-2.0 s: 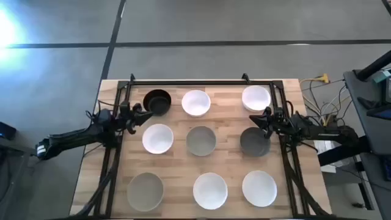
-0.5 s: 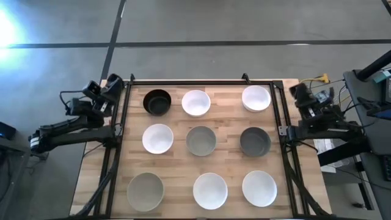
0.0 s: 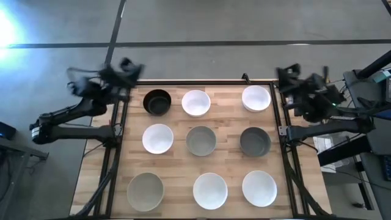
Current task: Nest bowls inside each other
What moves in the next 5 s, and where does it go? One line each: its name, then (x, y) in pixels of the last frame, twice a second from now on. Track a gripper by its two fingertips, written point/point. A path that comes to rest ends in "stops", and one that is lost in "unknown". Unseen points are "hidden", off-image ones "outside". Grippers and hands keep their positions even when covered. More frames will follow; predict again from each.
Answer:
dark gray bowl: (255, 142) (255, 142) (255, 142) (255, 142) (255, 142) (255, 142) (254, 143) (253, 144) (243, 138) (222, 126) (206, 125)
robot's left gripper: (154, 67)/(154, 67) (167, 80)/(167, 80) (172, 85)/(172, 85) (179, 90)/(179, 90) (179, 92)/(179, 92) (179, 92)/(179, 92) (179, 92)/(179, 92) (179, 92)/(179, 92) (179, 92)/(179, 92) (178, 92)/(178, 92) (165, 87)/(165, 87)
robot's right gripper: (274, 69)/(274, 69) (242, 103)/(243, 102) (257, 113)/(261, 109) (263, 121)/(267, 117) (262, 128)/(265, 125) (260, 131)/(263, 128) (254, 132)/(257, 131) (256, 136)/(258, 135) (252, 136)/(252, 136) (225, 118)/(225, 118) (210, 120)/(210, 120)

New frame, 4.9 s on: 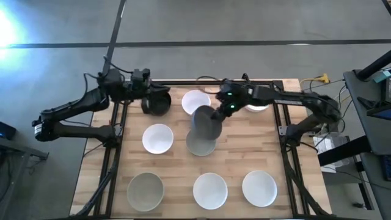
dark gray bowl: (206, 123) (204, 133) (202, 143) (200, 145) stops
robot's left gripper: (169, 88)/(169, 88) (157, 86)/(157, 86) (161, 87)/(161, 87) (164, 88)/(164, 88) stops
robot's right gripper: (211, 118)/(211, 118) (206, 123)/(206, 123) (206, 133)/(206, 133) (204, 134)/(206, 131) (203, 134)/(206, 128) (198, 127)/(200, 122) (200, 128)/(200, 128) (200, 127)/(200, 127) (199, 129)/(199, 129) (201, 130)/(201, 130) (199, 125)/(199, 125)

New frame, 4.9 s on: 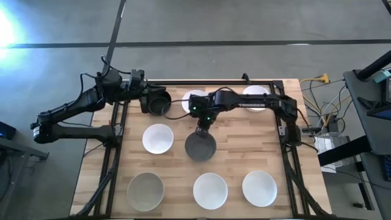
white bowl: (196, 103) (196, 103) (196, 103) (196, 103) (196, 103) (198, 104) (202, 105) (202, 115) (200, 127) (199, 137) (200, 141)
robot's left gripper: (166, 88)/(166, 88) (166, 95)/(166, 95) (160, 100)/(160, 100) (158, 104)/(158, 104) (157, 106)/(157, 106) (158, 107)/(158, 107) (159, 108)/(159, 108) (159, 108)/(159, 108) (160, 107)/(160, 107) (158, 103)/(158, 103) (156, 102)/(156, 102)
robot's right gripper: (200, 128)/(200, 128) (199, 111)/(199, 111) (195, 107)/(196, 103) (199, 114)/(200, 108) (197, 112)/(198, 106) (199, 120)/(200, 115) (198, 118)/(198, 118) (204, 121)/(204, 121) (198, 143)/(198, 143) (195, 152)/(195, 152) (194, 158)/(194, 158)

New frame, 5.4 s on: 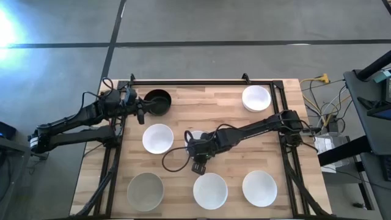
robot's left gripper: (157, 103)/(157, 103) (158, 104)/(158, 104) (161, 105)/(161, 105) (161, 105)/(161, 105) (161, 105)/(161, 105) (161, 105)/(161, 105) (161, 106)/(161, 106) (161, 106)/(161, 106) (165, 103)/(165, 103) (180, 93)/(180, 93) (169, 86)/(169, 86)
robot's right gripper: (194, 160)/(195, 157) (193, 156)/(194, 152) (193, 158)/(193, 158) (191, 151)/(191, 151) (192, 149)/(192, 149) (190, 150)/(190, 150) (188, 151)/(188, 151) (189, 131)/(189, 131) (209, 114)/(209, 114) (218, 112)/(218, 112) (215, 107)/(215, 107)

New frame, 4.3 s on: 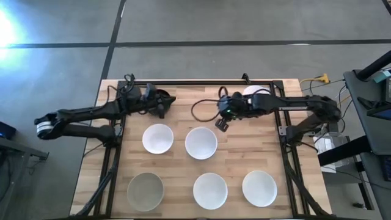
black bowl: (157, 103) (157, 103) (157, 103) (157, 103) (157, 103) (161, 101) (164, 100) (173, 104) (190, 119) (198, 123) (202, 125)
robot's left gripper: (177, 97)/(177, 97) (174, 89)/(174, 89) (162, 84)/(162, 84) (166, 95)/(171, 97) (167, 108)/(172, 111) (167, 112)/(168, 112) (167, 110)/(167, 110) (173, 114)/(173, 114) (185, 135)/(185, 135) (184, 134)/(184, 134) (187, 139)/(187, 139)
robot's right gripper: (219, 112)/(219, 112) (216, 107)/(216, 107) (215, 103)/(215, 103) (215, 102)/(215, 102) (215, 102)/(215, 102) (215, 102)/(215, 102) (215, 100)/(215, 100) (218, 97)/(218, 97) (223, 97)/(223, 97) (225, 98)/(225, 98) (227, 99)/(227, 99)

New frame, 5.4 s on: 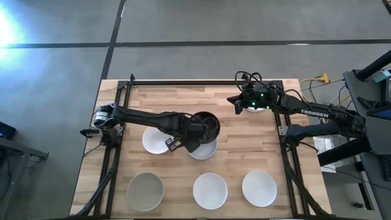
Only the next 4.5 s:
black bowl: (205, 128) (204, 133) (204, 139) stops
robot's left gripper: (190, 138)/(190, 138) (190, 140)/(190, 140) (189, 147)/(189, 147) (189, 149)/(189, 149) (190, 149)/(189, 149) (193, 147)/(189, 151) (190, 150)/(190, 150) (189, 150)/(189, 150) (188, 129)/(188, 129) (179, 117)/(179, 117)

